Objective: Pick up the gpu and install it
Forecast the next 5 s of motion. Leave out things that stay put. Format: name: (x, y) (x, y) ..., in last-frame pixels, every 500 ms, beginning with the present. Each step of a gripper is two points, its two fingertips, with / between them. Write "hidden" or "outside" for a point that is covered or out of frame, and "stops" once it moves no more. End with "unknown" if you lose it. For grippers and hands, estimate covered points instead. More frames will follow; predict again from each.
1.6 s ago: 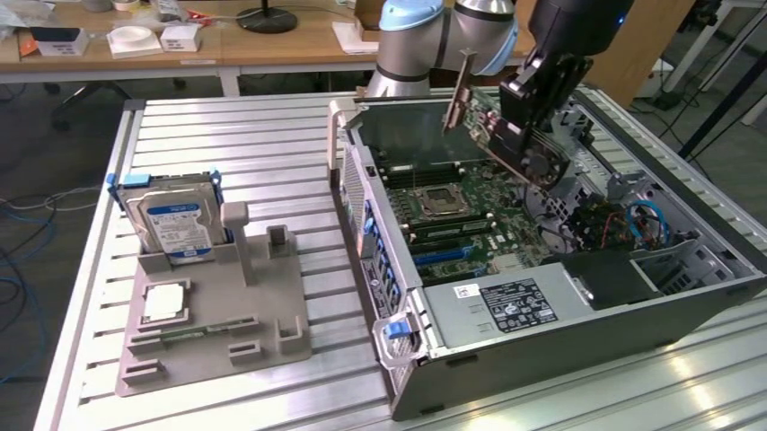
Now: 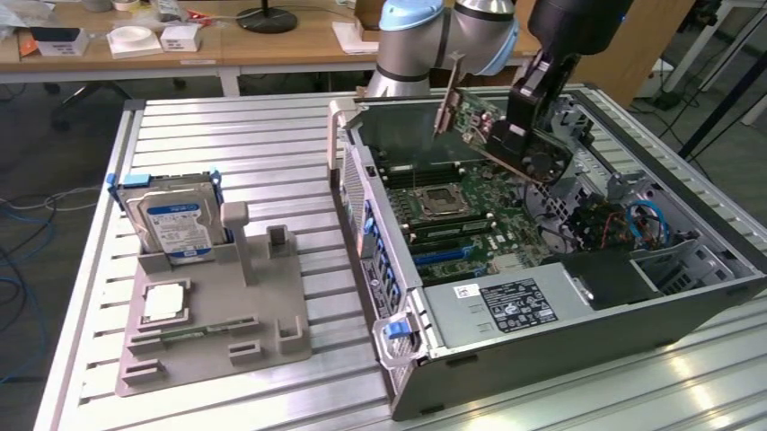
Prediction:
graphics card with metal bracket: (505, 135) (504, 135) (503, 134) (502, 134) (501, 135) (500, 135) (499, 136) (497, 136) (496, 139) (494, 142) (492, 146)

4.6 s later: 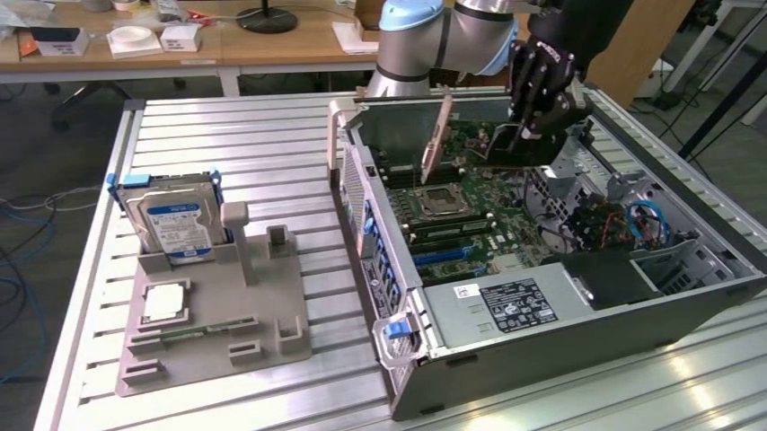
graphics card with metal bracket: (494, 142) (492, 147) (490, 152) (488, 156) (486, 161) (483, 166) (480, 171) (477, 178) (474, 184) (471, 190) (469, 194)
gripper: (504, 160)/(509, 170) (503, 160)/(509, 170) (501, 165)/(506, 174) (497, 169)/(503, 179) (495, 174)/(500, 184) (492, 179)/(498, 188) (490, 184)/(496, 194) (488, 190)/(494, 199) (486, 195)/(492, 204) (484, 200)/(490, 209) (482, 204)/(488, 214)

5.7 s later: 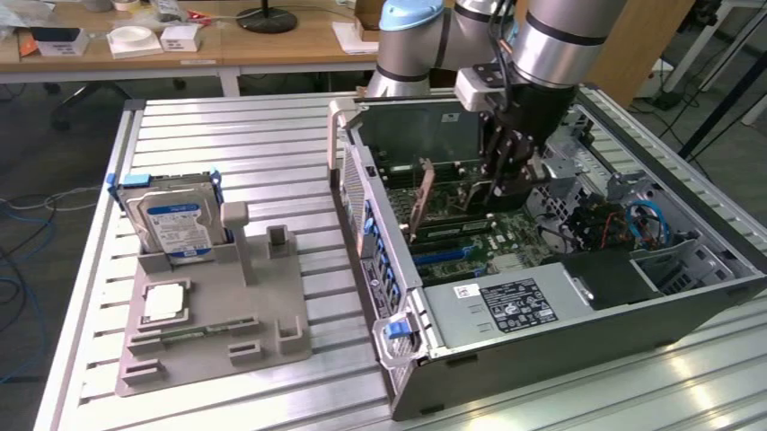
graphics card with metal bracket: (465, 201) (462, 205) (457, 208) (451, 213) (444, 225) (441, 232) (440, 235) (439, 238) (438, 241) stops
gripper: (481, 210)/(486, 220) (476, 214)/(481, 223) (472, 218)/(476, 227) (470, 220)/(475, 230) (465, 228)/(470, 237) (453, 243)/(458, 252) (452, 243)/(457, 252) (450, 246)/(454, 256) (447, 250)/(451, 259) stops

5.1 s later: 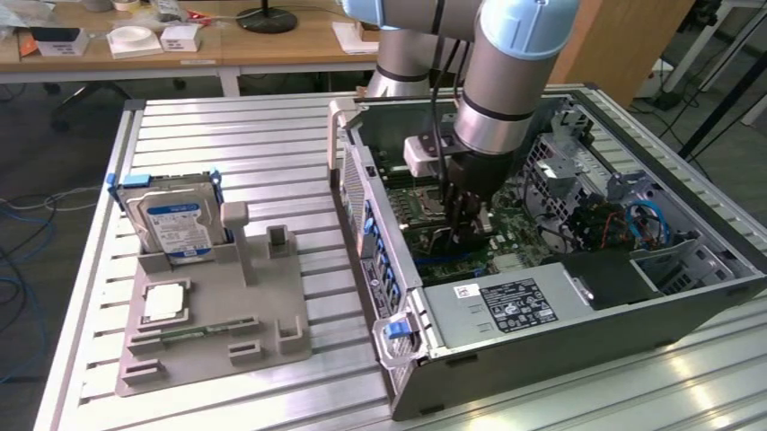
gripper: (445, 254)/(449, 264) (444, 256)/(448, 266) (442, 260)/(446, 269) (442, 260)/(446, 269) (441, 260)/(445, 270) (439, 259)/(444, 271) (439, 251)/(448, 271) (441, 242)/(451, 266) (443, 233)/(454, 257) (446, 227)/(456, 250) (448, 234)/(453, 244)

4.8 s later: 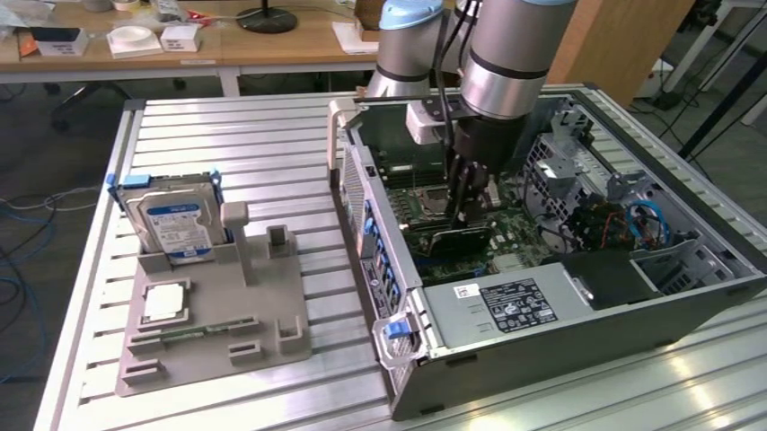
gripper: (448, 233)/(453, 245) (450, 238)/(451, 240) (450, 239)/(451, 239) (450, 239)/(451, 239) (450, 240)/(450, 241) (449, 244)/(449, 245) (447, 247)/(447, 248) (445, 251)/(446, 251) (445, 245)/(446, 246) (439, 239)/(439, 239) (425, 238)/(425, 239)

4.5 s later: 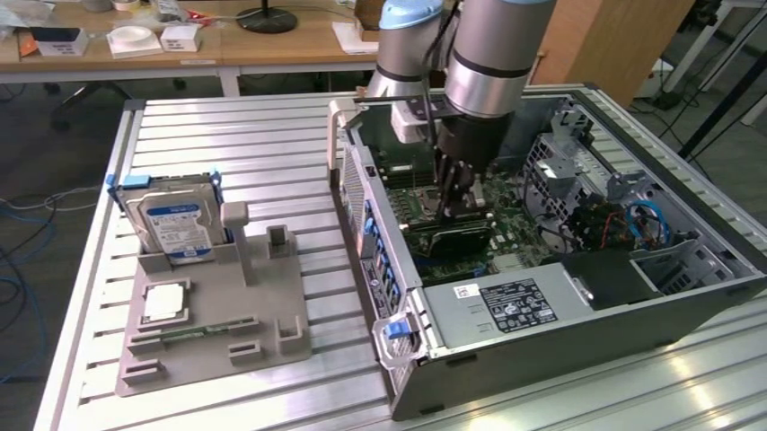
gripper: (439, 239)/(439, 239) (425, 238)/(425, 239) (412, 238)/(412, 238) (402, 236)/(402, 236) (395, 236)/(395, 236) (390, 236)/(390, 237) stops

